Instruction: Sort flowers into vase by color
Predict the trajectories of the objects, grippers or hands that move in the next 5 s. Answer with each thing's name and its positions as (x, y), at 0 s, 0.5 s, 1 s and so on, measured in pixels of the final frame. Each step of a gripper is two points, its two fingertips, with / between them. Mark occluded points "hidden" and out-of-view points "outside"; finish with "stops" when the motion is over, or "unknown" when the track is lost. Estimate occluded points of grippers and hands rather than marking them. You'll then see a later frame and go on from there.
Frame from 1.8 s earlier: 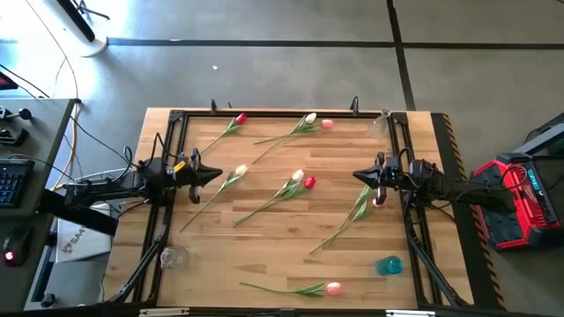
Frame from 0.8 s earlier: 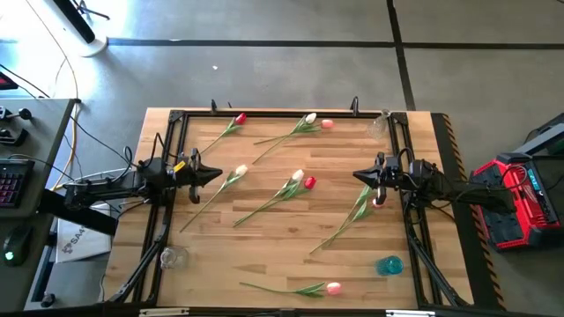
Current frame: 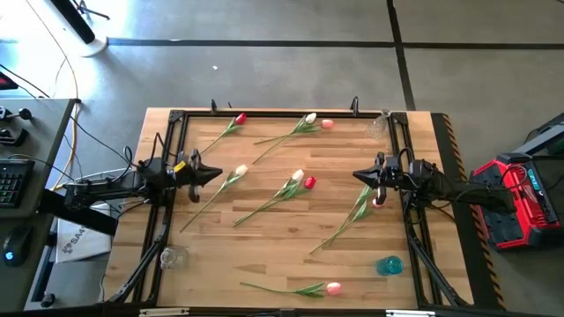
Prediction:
red tulip: (220, 137) (220, 137) (220, 137) (220, 137) (220, 137) (220, 137) (220, 137) (235, 141) (254, 146) (271, 152) (278, 156)
robot's left gripper: (223, 172)/(223, 172) (221, 162)/(221, 162) (232, 161)/(232, 161) (240, 139)/(244, 141) (224, 135)/(229, 137) (218, 137)/(224, 139) (224, 137)/(228, 140) (225, 133)/(226, 133) (256, 128)/(256, 128) (276, 150)/(276, 150) (282, 155)/(282, 155)
robot's right gripper: (353, 174)/(353, 174) (353, 174)/(353, 174) (361, 150)/(361, 150) (360, 152)/(360, 152) (359, 153)/(358, 155) (355, 153)/(355, 155) (354, 152)/(354, 154) (355, 151)/(354, 152) (339, 141)/(340, 140) (287, 145)/(293, 138) (281, 151)/(285, 145)

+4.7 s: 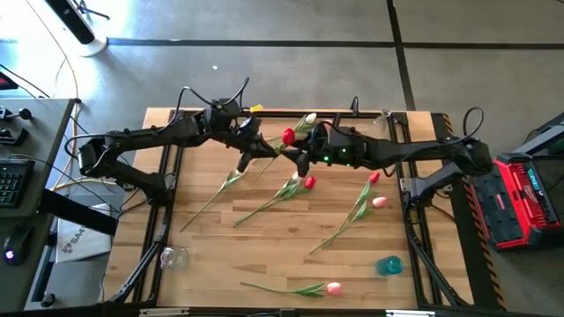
red tulip: (276, 154) (280, 158) (284, 162) (283, 166) (281, 170) (255, 188) (216, 213) (179, 229) (161, 239) (165, 243) (170, 240)
robot's left gripper: (278, 155)/(278, 155) (282, 155)/(282, 155) (286, 163)/(286, 163) (287, 167)/(287, 170) (287, 172)/(287, 172) (253, 180)/(253, 180) (216, 223)/(216, 223) (183, 235)/(183, 235) (161, 244)/(161, 244) (175, 252)/(175, 252) (182, 239)/(179, 245)
robot's right gripper: (281, 151)/(286, 143) (281, 153)/(283, 149) (283, 159)/(283, 158) (282, 164)/(282, 164) (283, 167)/(283, 165) (296, 159)/(299, 152) (296, 176)/(299, 169) (294, 182)/(300, 177) (291, 188)/(296, 186) (289, 190)/(294, 187) (290, 192)/(298, 191)

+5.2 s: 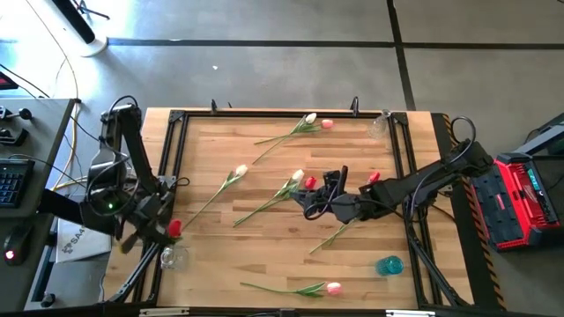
red tulip: (278, 200) (278, 200) (278, 200) (278, 200) (278, 200) (278, 200) (278, 200) (278, 200) (278, 200) (277, 200) (290, 201)
white tulip: (272, 199) (272, 199) (272, 199) (272, 199) (272, 199) (272, 199) (272, 199) (272, 199) (272, 199) (272, 199) (286, 204)
robot's left gripper: (179, 237)/(175, 243) (167, 225)/(161, 230) (165, 237)/(159, 243) (170, 240)/(157, 251) (154, 237)/(137, 246) (178, 176)/(169, 189) (186, 172)/(182, 183) (194, 183)/(192, 195) (200, 177)/(201, 187) (215, 172)/(218, 181) (227, 164)/(230, 173)
robot's right gripper: (291, 193)/(298, 192) (291, 201)/(300, 203) (288, 203)/(297, 205) (284, 208)/(293, 209) (294, 214)/(304, 216) (335, 211)/(349, 213) (353, 197)/(363, 198) (335, 182)/(345, 182) (306, 186)/(316, 188) (300, 186)/(310, 189) (308, 174)/(308, 174)

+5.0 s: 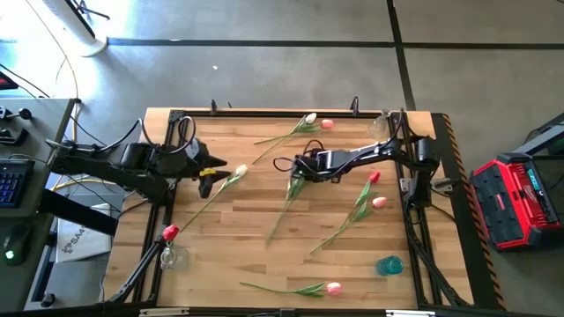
red tulip: (290, 201) (292, 189) (270, 180) (266, 175) (263, 177) (229, 190) (174, 215) (161, 226) (155, 228) (156, 234) (162, 243)
robot's left gripper: (227, 164)/(230, 173) (228, 161)/(231, 170) (255, 166)/(257, 176) (266, 176)/(264, 187) (268, 181)/(267, 185) (238, 192)/(238, 193) (173, 214)/(173, 214) (160, 226)/(160, 227) (135, 221)/(135, 221) (159, 239)/(158, 239) (164, 239)/(160, 241)
robot's right gripper: (308, 174)/(308, 174) (298, 160)/(298, 160) (269, 150)/(270, 150) (265, 150)/(265, 150) (265, 154)/(265, 154) (271, 144)/(276, 135) (276, 147)/(283, 140) (277, 151)/(285, 146) (278, 159)/(286, 154) (285, 175)/(293, 171) (284, 177)/(293, 172)

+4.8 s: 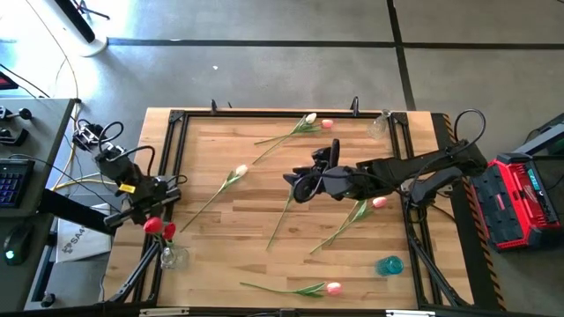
red tulip: (159, 238) (166, 250) (162, 273) stops
red tulip: (353, 210) (353, 210) (353, 210) (353, 210) (353, 210) (353, 210) (357, 193) (295, 144) (257, 151) (249, 154) (246, 159)
robot's left gripper: (162, 240)/(161, 240) (166, 237)/(157, 242) (159, 222)/(148, 227) (195, 179)/(192, 187) (212, 187)/(212, 193) (222, 180)/(223, 185) (226, 173)/(228, 178) (234, 175)/(234, 180) (244, 163)/(244, 171) (248, 153)/(247, 164) (254, 158)/(253, 163)
robot's right gripper: (284, 176)/(292, 171) (284, 178)/(293, 172) (285, 180)/(294, 174) (350, 195)/(362, 196) (358, 200)/(368, 201) (357, 194)/(367, 196) (355, 182)/(356, 182) (294, 136)/(294, 136) (254, 144)/(254, 144) (244, 149)/(244, 149) (245, 153)/(245, 153)

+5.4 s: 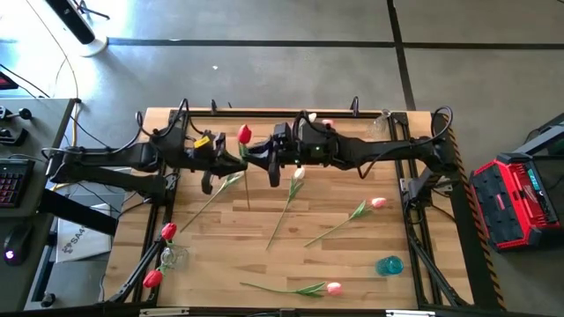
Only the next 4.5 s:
red tulip: (245, 164) (194, 190) (161, 204) (161, 210) (162, 217) (163, 223) (162, 229) (161, 234) stops
robot's left gripper: (248, 166)/(248, 167) (198, 188)/(198, 189) (164, 208)/(164, 208) (160, 218)/(159, 218) (163, 222)/(163, 222) (170, 230)/(170, 230) (171, 233)/(168, 234) (170, 234)/(158, 239) (159, 228)/(144, 232) (195, 212)/(185, 219)
robot's right gripper: (244, 157)/(245, 152) (256, 160)/(263, 154) (260, 163)/(268, 158) (266, 173)/(275, 168) (268, 177)/(277, 172) (269, 177)/(278, 173) (268, 182)/(277, 177) (268, 184)/(276, 178) (267, 181)/(275, 176) (264, 178)/(271, 173)

